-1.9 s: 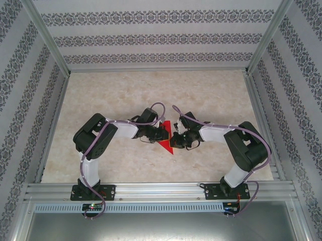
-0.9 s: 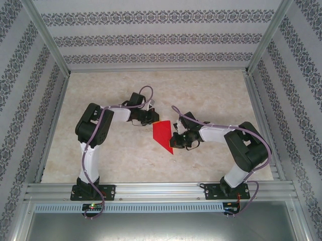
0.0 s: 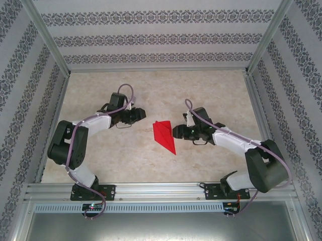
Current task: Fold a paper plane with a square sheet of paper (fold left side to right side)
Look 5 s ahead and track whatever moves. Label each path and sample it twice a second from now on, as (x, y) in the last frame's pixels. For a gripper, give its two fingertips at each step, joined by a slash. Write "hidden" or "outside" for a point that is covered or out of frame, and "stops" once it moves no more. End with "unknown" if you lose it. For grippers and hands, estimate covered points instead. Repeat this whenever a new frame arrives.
red folded paper: (165, 135) (165, 135) (165, 135) (165, 135) (166, 132) (169, 119) (171, 110) (173, 108) (174, 109) (174, 106) (176, 112)
robot's left gripper: (143, 118)/(147, 116) (151, 131)/(157, 129) (156, 131)/(161, 128) (158, 132)/(164, 129) (165, 128)/(166, 127) (168, 112)/(168, 112) (170, 99)/(170, 99) (173, 97)/(173, 97) (170, 101)/(173, 99) (140, 104)/(149, 102) (112, 112)/(125, 109)
robot's right gripper: (173, 134)/(180, 135) (169, 134)/(174, 134) (171, 134)/(171, 134) (172, 133)/(172, 133) (174, 132)/(179, 133) (184, 121)/(191, 125) (180, 123)/(183, 127) (176, 120)/(177, 123) (177, 121)/(177, 121) (180, 122)/(180, 122) (184, 121)/(184, 121)

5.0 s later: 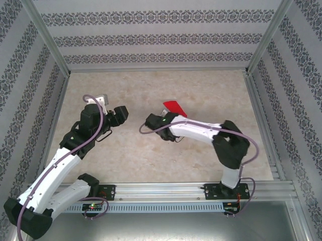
red folded paper: (176, 112) (173, 119) (170, 125) (169, 130) (169, 130) (168, 133) (165, 136) (166, 137) stops
robot's left gripper: (112, 112)/(125, 109) (109, 112)/(123, 109) (119, 115)/(132, 111) (141, 122)/(151, 117) (156, 125)/(164, 121) (162, 120)/(163, 120) (159, 123)/(159, 123) (160, 125)/(160, 125) (160, 125)/(160, 125) (158, 122)/(163, 121) (157, 132)/(166, 137)
robot's right gripper: (185, 121)/(185, 121) (176, 130)/(177, 128) (168, 152)/(176, 136) (177, 127)/(192, 124) (182, 124)/(194, 126) (182, 124)/(193, 126) (174, 122)/(180, 125) (170, 124)/(173, 126) (170, 126)/(171, 127) (173, 129)/(173, 129) (175, 127)/(175, 127)

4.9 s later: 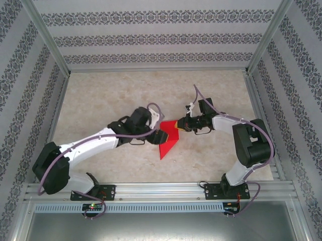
red folded paper: (168, 137) (166, 136) (165, 136) (165, 136) (166, 135) (167, 132) (166, 130) stops
robot's left gripper: (157, 131)/(166, 136) (163, 142)/(174, 149) (162, 144)/(169, 149) (164, 146)/(166, 147) (166, 146)/(167, 146) (169, 142)/(169, 142) (169, 138)/(169, 138) (168, 136)/(168, 136) (166, 138)/(166, 137) stops
robot's right gripper: (175, 127)/(175, 127) (172, 124)/(172, 124) (172, 126)/(172, 126) (173, 127)/(173, 127) (179, 115)/(185, 118) (186, 124)/(193, 128) (178, 128)/(185, 131) (170, 129)/(177, 131) (167, 128)/(173, 131) stops

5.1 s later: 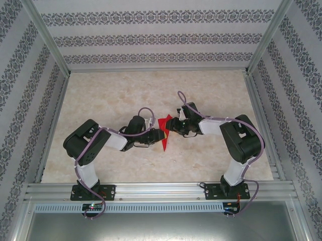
robot's right gripper: (166, 128)/(172, 130) (166, 128)/(172, 130) (166, 128)/(172, 130) (165, 122)/(173, 126) (162, 118)/(170, 123) (161, 118)/(169, 123) (161, 119)/(169, 123) (168, 116)/(173, 118) (167, 126)/(167, 126) stops

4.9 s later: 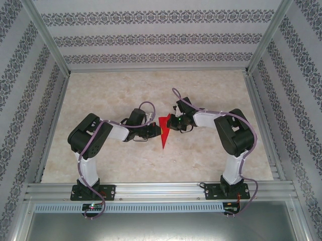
robot's left gripper: (162, 133)/(162, 133) (159, 132)/(161, 131) (166, 136)/(168, 136) (166, 140)/(168, 140) (166, 142)/(168, 141) stops
robot's right gripper: (168, 127)/(168, 127) (168, 127)/(168, 127) (168, 127)/(168, 127) (168, 127)/(168, 127) (168, 127)/(168, 127) (169, 125)/(169, 125) (167, 128)/(167, 128) (167, 128)/(167, 128) (170, 121)/(170, 121) (172, 116)/(172, 116) (178, 110)/(178, 110)

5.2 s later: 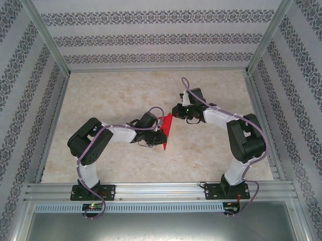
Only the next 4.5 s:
robot's left gripper: (166, 142)/(167, 142) (166, 142)/(167, 142) (166, 144)/(168, 143) (167, 145)/(169, 145) (167, 147)/(168, 146) (164, 148)/(166, 148) (161, 152)/(162, 151) (165, 145)/(166, 144) stops
robot's right gripper: (172, 113)/(172, 113) (166, 126)/(166, 126) (166, 126)/(166, 126) (166, 126)/(166, 126) (167, 127)/(167, 127) (167, 127)/(167, 127) (167, 127)/(167, 127) (167, 126)/(167, 126) (168, 128)/(168, 128) (164, 135)/(164, 135)

